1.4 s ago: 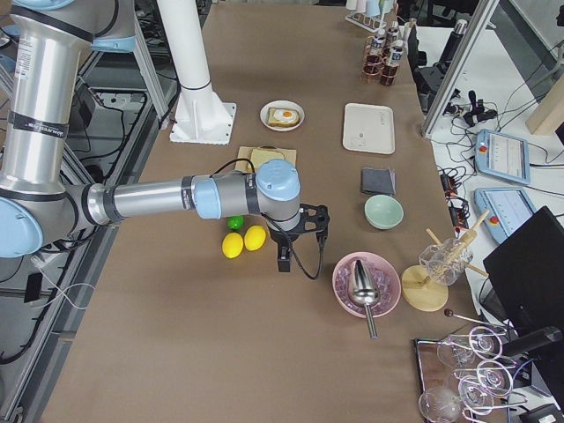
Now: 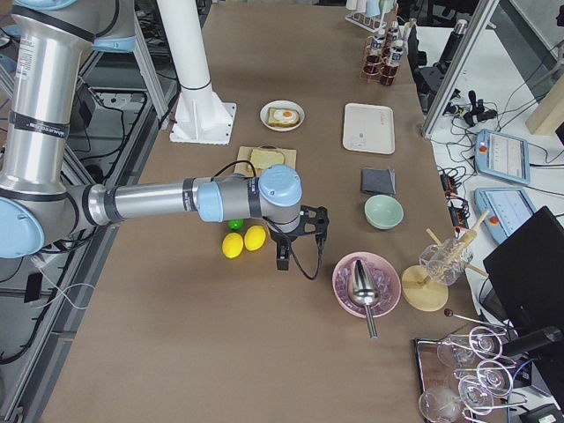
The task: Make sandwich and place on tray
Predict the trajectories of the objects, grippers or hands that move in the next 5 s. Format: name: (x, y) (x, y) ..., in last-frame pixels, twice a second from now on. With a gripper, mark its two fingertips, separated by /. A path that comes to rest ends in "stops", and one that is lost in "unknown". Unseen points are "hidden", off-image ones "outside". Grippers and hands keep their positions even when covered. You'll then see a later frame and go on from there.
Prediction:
plain bread slice: (268, 159) hidden hidden hidden hidden (268, 159) (268, 159) (268, 159) (268, 158) (272, 144) (277, 130)
robot's right gripper: (287, 232)/(285, 262) (296, 205)/(294, 232) (296, 183)/(294, 206) (289, 166)/(284, 187) (281, 156)/(277, 174) (274, 156)/(271, 170) (271, 159)/(268, 172) (270, 161)/(267, 173) (269, 164)/(267, 172) (268, 164)/(268, 166) (275, 144)/(275, 146)

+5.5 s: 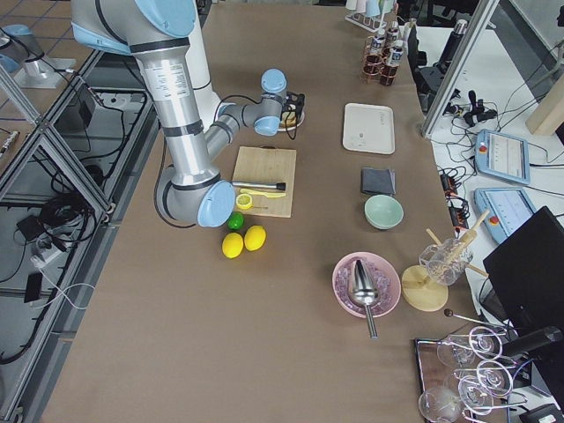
robot's left gripper: outside outside outside outside outside outside outside outside outside (303, 18)/(302, 22) (299, 43)/(298, 49)
robot's right gripper: (280, 119)/(280, 120) (281, 106)/(281, 107) (285, 108)/(285, 110) (286, 113)/(286, 114) (286, 113)/(286, 115) (286, 113)/(286, 116) (289, 105)/(287, 122) (298, 110)/(295, 129) (301, 121)/(298, 141) (304, 146)/(303, 166) (301, 181)/(301, 202)

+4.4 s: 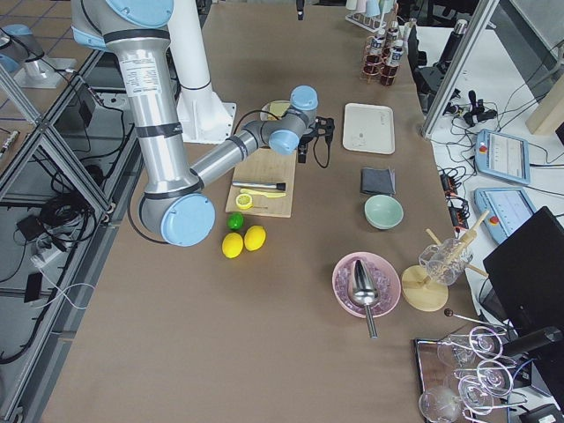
robot's left gripper: (303, 14)/(302, 18) (299, 42)/(299, 47) (297, 56)/(297, 63) (293, 73)/(293, 81) (287, 86)/(286, 93) (285, 92)/(284, 97) (284, 96)/(284, 100) (282, 98)/(281, 103) (281, 100)/(280, 103) (281, 102)/(281, 102) (289, 99)/(289, 99)
robot's right gripper: (304, 142)/(302, 162) (301, 178)/(302, 199) (298, 194)/(299, 216) (297, 198)/(297, 220) stops

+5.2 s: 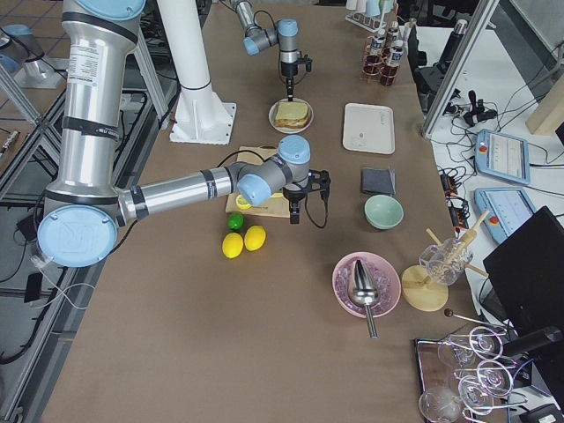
plain bread slice: (292, 110) (309, 109) (327, 107) (339, 108) (355, 113) (364, 115) (370, 117) (373, 118) stops
white round plate: (291, 115) (307, 114) (324, 112) (335, 113) (352, 118) (362, 121) (367, 122) (370, 123) stops
bread slice with fried egg: (292, 116) (309, 115) (326, 113) (338, 114) (354, 119) (363, 122) (369, 123) (372, 124) stops
robot's left gripper: (293, 99)/(293, 99) (305, 100)/(305, 100) (320, 96)/(320, 96) (337, 99)/(338, 99) (351, 103)/(351, 103) (358, 106)/(359, 106) (362, 107)/(363, 107) (366, 106)/(366, 107) (366, 103)/(369, 108) (358, 88)/(362, 94) (343, 58)/(344, 64)
robot's right gripper: (295, 198)/(294, 221) (295, 198)/(295, 221) (295, 196)/(295, 219) (296, 194)/(296, 217) (298, 191)/(299, 214) (299, 189)/(300, 212) (298, 189)/(299, 212) (298, 188)/(299, 210) (300, 186)/(301, 208) (302, 186)/(303, 209) (306, 195)/(307, 218)

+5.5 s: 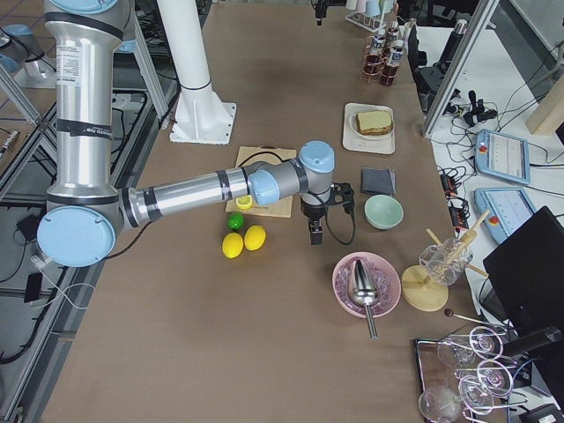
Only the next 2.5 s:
robot's left gripper: (327, 18)/(323, 25) outside outside stops
robot's right gripper: (310, 216)/(313, 240) (312, 243)/(317, 270) (307, 256)/(312, 284) (301, 264)/(303, 294) (300, 264)/(302, 294) (298, 259)/(300, 288)

